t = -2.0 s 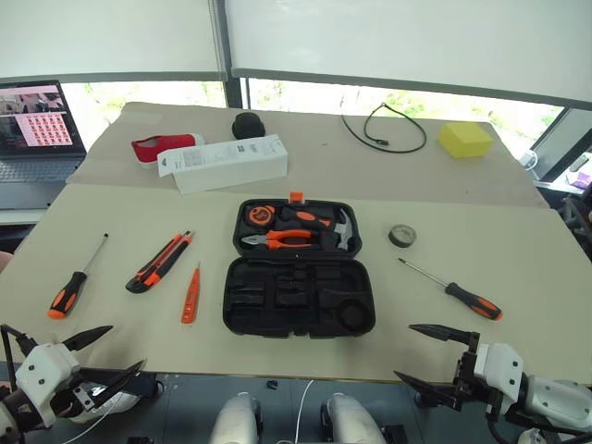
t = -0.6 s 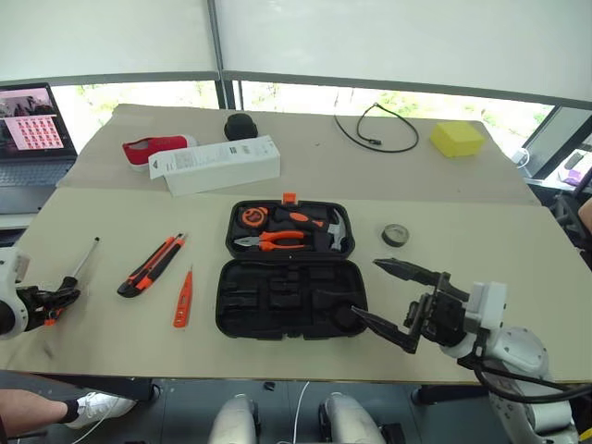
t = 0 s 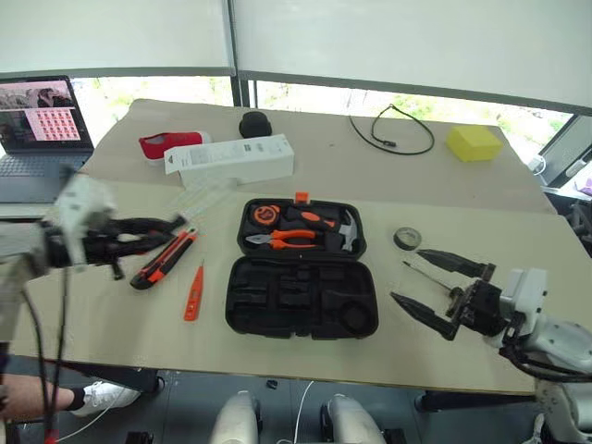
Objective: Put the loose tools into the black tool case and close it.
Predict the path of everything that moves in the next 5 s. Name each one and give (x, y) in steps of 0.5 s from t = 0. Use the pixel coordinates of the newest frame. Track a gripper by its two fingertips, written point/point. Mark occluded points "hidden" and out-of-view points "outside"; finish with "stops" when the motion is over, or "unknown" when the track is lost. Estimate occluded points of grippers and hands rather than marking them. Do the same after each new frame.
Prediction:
black tool case: (302, 270) (294, 269) (299, 267) (296, 265) (298, 265) (297, 265) (292, 265) stops
flathead screwdriver: (166, 228) (274, 268) (274, 267) (276, 263) (279, 262) (280, 262) (275, 265) stops
Phillips screwdriver: (466, 298) (458, 294) (463, 296) (461, 295) (464, 296) (462, 294) (458, 292) (458, 292) (462, 293) (343, 267) (313, 273)
left gripper: (174, 225)/(176, 237) (276, 265)/(276, 272) (276, 264)/(276, 271) (281, 260)/(281, 267) (284, 258)/(284, 264) (296, 250)/(294, 259) (210, 283)/(211, 329) (225, 284)/(230, 334) (229, 281)/(233, 332) (202, 283)/(217, 327) (184, 288)/(205, 329)
right gripper: (416, 252)/(389, 293) (419, 269)/(394, 309) (413, 273)/(388, 312) (411, 279)/(386, 317) (417, 280)/(389, 316) (438, 282)/(407, 314) (527, 340)/(486, 361) (500, 277)/(470, 304) (479, 288)/(465, 303) (360, 261)/(355, 277) (327, 268)/(324, 278)

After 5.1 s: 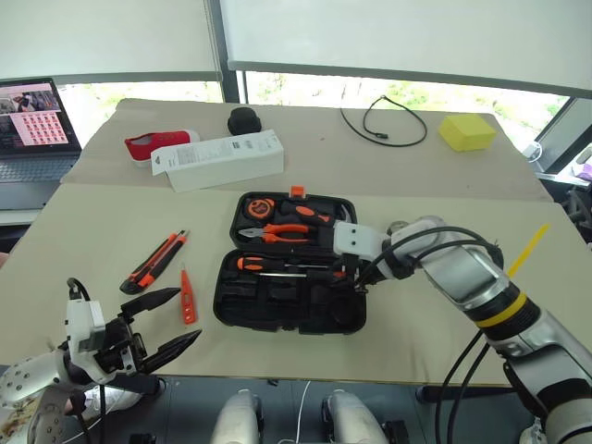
orange voltage tester pen: (187, 296) (186, 297) (184, 297) (183, 298) (183, 298) (185, 296) (186, 296) (189, 295) (179, 279) (250, 278) (261, 284)
left gripper: (181, 290)/(203, 329) (181, 287)/(203, 327) (180, 288)/(202, 327) (177, 291)/(202, 327) (41, 329)/(89, 340) (62, 303)/(106, 310) (176, 296)/(189, 292) (185, 294)/(197, 290) (176, 276)/(187, 278) (243, 270)/(245, 284) (261, 272)/(261, 290)
right gripper: (326, 271)/(324, 280) (319, 256)/(321, 275) (307, 262)/(308, 272) (295, 271)/(295, 276) (377, 258)/(368, 302) (394, 255)/(380, 300) (371, 248)/(365, 299) (365, 250)/(360, 300) (366, 251)/(361, 302) (377, 254)/(371, 303) (371, 253)/(363, 302)

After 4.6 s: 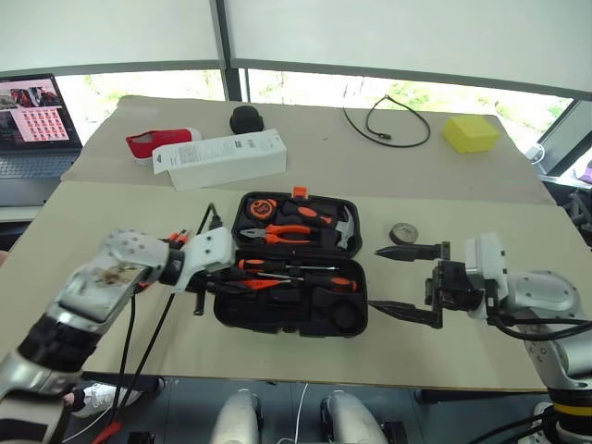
left gripper: (250, 277)/(252, 290) (263, 270)/(264, 290) (277, 263)/(275, 290) (277, 253)/(275, 271) (272, 265)/(271, 270) (270, 275)/(270, 279) (271, 283)/(271, 288) (262, 284)/(262, 289) (160, 302)/(179, 307) (57, 303)/(99, 313) (120, 254)/(147, 268)
right gripper: (374, 253)/(367, 302) (370, 253)/(362, 302) (366, 254)/(357, 303) (364, 255)/(354, 303) (362, 253)/(352, 301) (361, 252)/(349, 299) (360, 251)/(347, 296) (361, 254)/(349, 299) (377, 265)/(364, 310) (391, 269)/(376, 315) (383, 260)/(368, 308)

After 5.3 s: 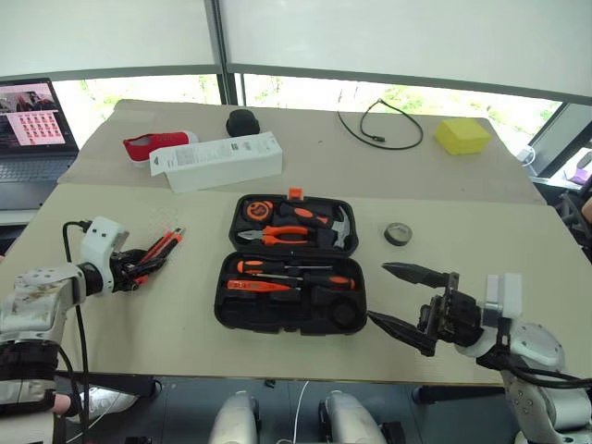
orange and black utility knife: (150, 260) (229, 276) (273, 306) (278, 308) (276, 310) (277, 310) (279, 313) (281, 313) (277, 314) stops
left gripper: (150, 252)/(166, 261) (225, 266)/(228, 290) (266, 300)/(266, 316) (278, 298)/(282, 326) (285, 265)/(276, 295) (270, 300)/(269, 303) (274, 306)/(273, 310) (235, 253)/(243, 271) (199, 229)/(213, 262) (210, 233)/(223, 270) (221, 241)/(232, 280)
right gripper: (381, 265)/(366, 312) (403, 284)/(390, 333) (405, 286)/(392, 337) (402, 280)/(387, 328) (396, 281)/(380, 329) (396, 277)/(379, 324) (393, 273)/(376, 319) (449, 279)/(421, 315) (490, 270)/(455, 293) (439, 227)/(417, 248) (384, 238)/(377, 252)

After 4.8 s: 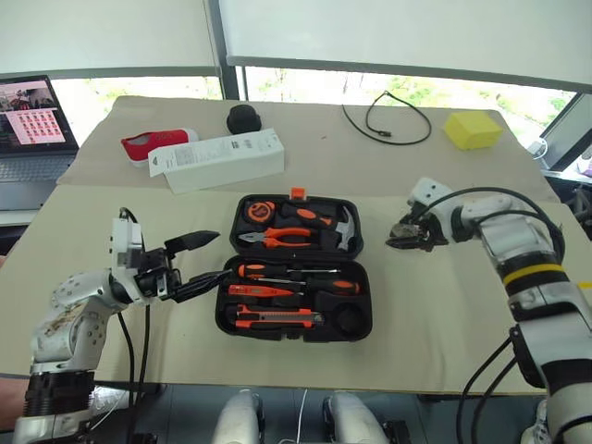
black tool case: (295, 269) (295, 268) (295, 267) (295, 266) (294, 265) (299, 265) (295, 265) (300, 277) (305, 289) (305, 279) (303, 266)
flathead screwdriver: (275, 271) (275, 270) (276, 268) (277, 267) (276, 267) (280, 265) (276, 267) (280, 278) (285, 289) (285, 283) (284, 275)
Phillips screwdriver: (318, 285) (318, 283) (318, 282) (318, 280) (317, 280) (322, 279) (318, 280) (323, 292) (328, 303) (327, 298) (325, 289)
orange voltage tester pen: (262, 291) (262, 289) (263, 287) (264, 286) (263, 287) (266, 284) (263, 287) (266, 298) (270, 310) (271, 304) (270, 296)
orange and black utility knife: (278, 317) (278, 315) (278, 313) (278, 312) (278, 312) (281, 310) (278, 312) (282, 325) (286, 339) (286, 332) (286, 322)
roll of black tape: (403, 235) (381, 255) (358, 275) (339, 304) (349, 308) (352, 312) (349, 312) (355, 326) (362, 340) (361, 334) (359, 323)
left gripper: (220, 233)/(233, 270) (221, 253)/(229, 295) (222, 273)/(226, 320) (223, 293)/(224, 344) (225, 290)/(227, 340) (186, 234)/(198, 246) (235, 251)/(235, 255) (222, 247)/(234, 257) (209, 242)/(232, 259) (229, 235)/(242, 244) (239, 231)/(242, 237)
right gripper: (392, 228)/(385, 242) (371, 253)/(364, 266) (350, 278)/(344, 290) (335, 310)/(328, 322) (345, 314)/(339, 324) (372, 265)/(370, 275) (359, 263)/(359, 268) (379, 255)/(368, 265) (399, 248)/(377, 263) (370, 246)/(367, 253) (365, 238)/(365, 243)

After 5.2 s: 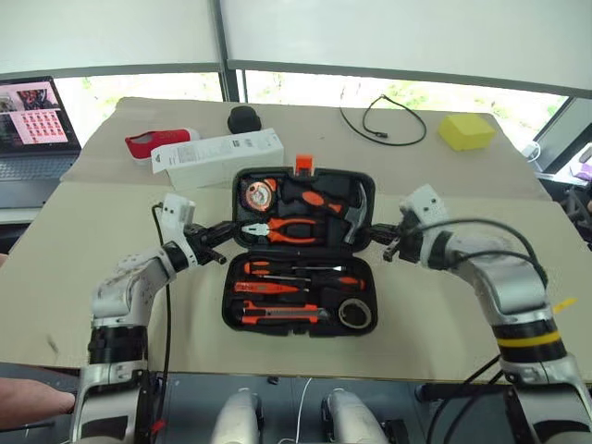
black tool case: (302, 253) (296, 287) (295, 301) (293, 290) (286, 273) (285, 269) (284, 269) (283, 269) (283, 269) (279, 268) (275, 269)
left gripper: (240, 223)/(240, 228) (203, 258)/(213, 271) (208, 252)/(212, 259) (225, 253)/(225, 258) (220, 267)/(220, 272) (231, 256)/(231, 259) (270, 249)/(270, 253) (286, 246)/(286, 250) (287, 246)/(287, 250) (284, 251)/(284, 254) (287, 257)/(287, 261)
right gripper: (364, 228)/(364, 233) (376, 270)/(372, 289) (379, 336)/(378, 343) (341, 327)/(341, 331) (338, 279)/(338, 283) (338, 276)/(338, 279) (327, 286)/(327, 290) (321, 286)/(321, 289) (322, 291)/(322, 294) (317, 289)/(317, 291) (310, 290)/(310, 292)

